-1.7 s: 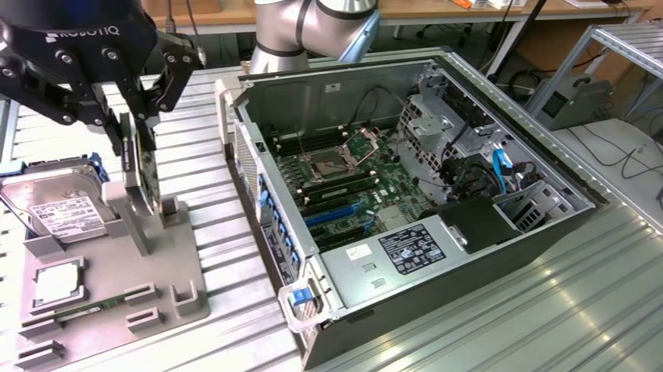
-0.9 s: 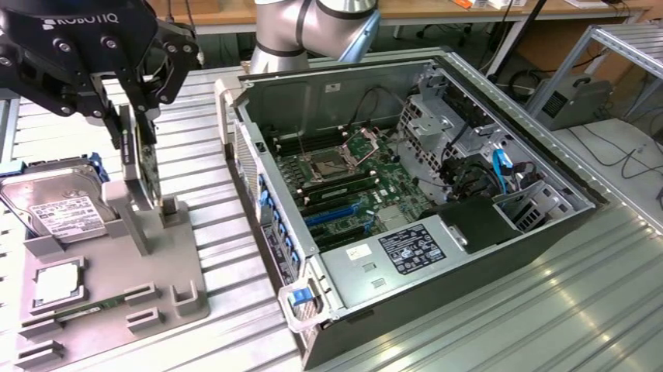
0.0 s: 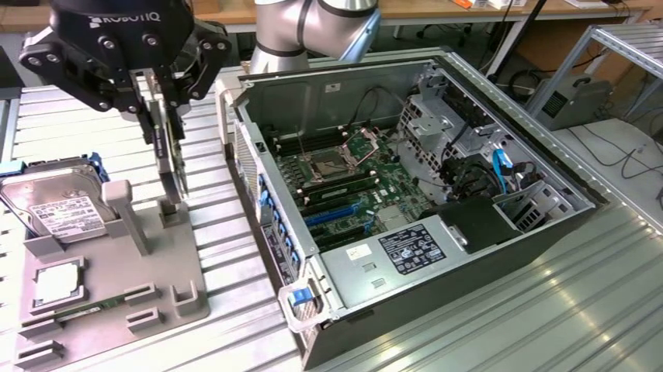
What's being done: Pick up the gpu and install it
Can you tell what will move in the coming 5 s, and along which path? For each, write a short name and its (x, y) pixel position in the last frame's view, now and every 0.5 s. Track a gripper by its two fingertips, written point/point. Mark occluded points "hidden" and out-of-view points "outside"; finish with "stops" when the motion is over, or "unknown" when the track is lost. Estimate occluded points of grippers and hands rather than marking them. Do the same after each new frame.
graphics card: (168, 146) (186, 141) (209, 135) (236, 128) (262, 125) (287, 122) (313, 118) (338, 115) (358, 111) (377, 106) (394, 101)
black two-finger gripper: (151, 143)/(178, 138) (171, 139)/(197, 136) (196, 135)/(220, 131) (223, 130)/(246, 126) (250, 126)/(271, 121) (277, 121)/(297, 116) (304, 116)/(322, 111) (330, 112)/(347, 107) (352, 109)/(368, 104) (373, 105)/(388, 100) (390, 102)/(404, 97)

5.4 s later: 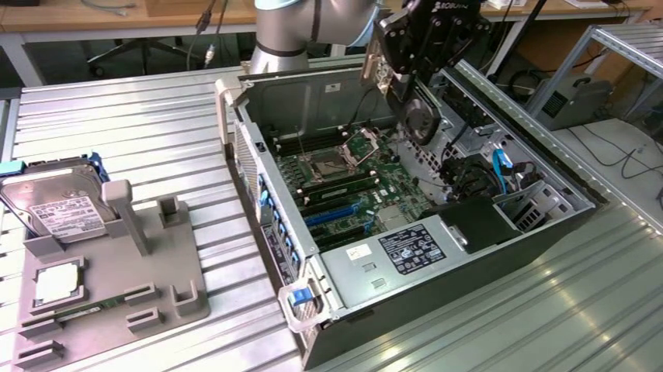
graphics card: (406, 98) (421, 95) (436, 91) (449, 88) (456, 87) stops
black two-finger gripper: (403, 99)/(416, 94) (420, 97)/(433, 92) (436, 95)/(449, 90) (449, 93)/(462, 88) (457, 92)/(469, 86) stops

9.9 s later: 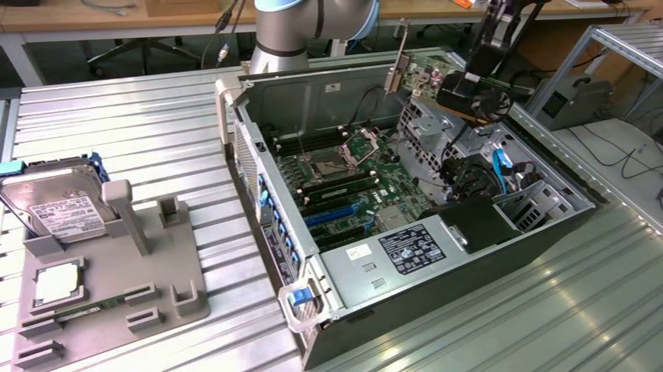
graphics card: (451, 86) (449, 86) (448, 87) (447, 88) (445, 89) (444, 89) (443, 90) (443, 91) (441, 92) (437, 93) (432, 95)
black two-finger gripper: (465, 95)/(468, 87) (466, 96)/(468, 87) (467, 96)/(467, 88) (468, 96)/(466, 88) (469, 96)/(465, 88) (470, 96)/(465, 88) (470, 96)/(465, 88) (471, 96)/(464, 89) (470, 96)/(463, 89) (466, 97)/(459, 89) (462, 97)/(454, 90)

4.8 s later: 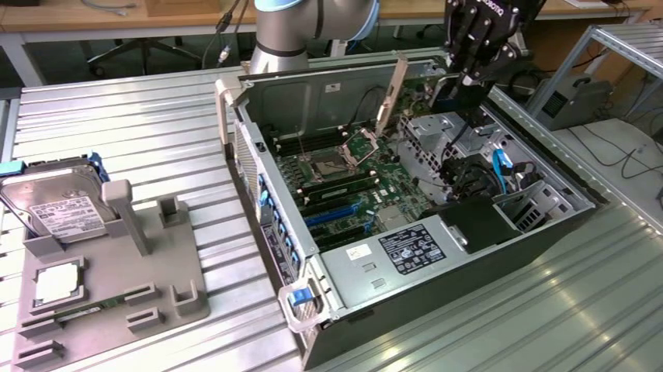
graphics card: (435, 94) (429, 95) (422, 97) (415, 98) (408, 99) (401, 100) (394, 102) (387, 103) (383, 105) (378, 108) (373, 115)
black two-finger gripper: (464, 97)/(457, 90) (458, 98)/(450, 91) (451, 99)/(444, 91) (444, 100)/(437, 92) (436, 101)/(430, 93) (429, 102)/(423, 94) (422, 103)/(416, 96) (415, 104)/(409, 97) (412, 105)/(405, 98) (407, 107)/(401, 100) (401, 114)/(396, 107)

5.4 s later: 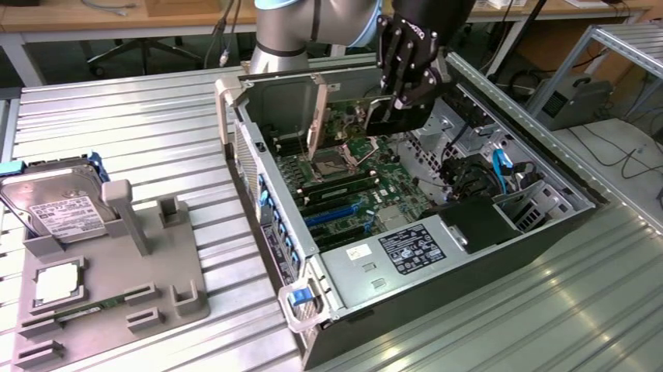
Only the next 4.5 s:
graphics card: (370, 120) (367, 123) (364, 127) (361, 133) (358, 138) (355, 145) (352, 151) (351, 155) (350, 159) (349, 164)
black two-finger gripper: (397, 120)/(392, 113) (394, 123)/(388, 116) (390, 127)/(385, 120) (387, 133)/(382, 126) (383, 138)/(379, 131) (379, 145)/(375, 138) (376, 151)/(372, 144) (374, 155)/(370, 148) (373, 160)/(369, 153) (371, 165)/(367, 157)

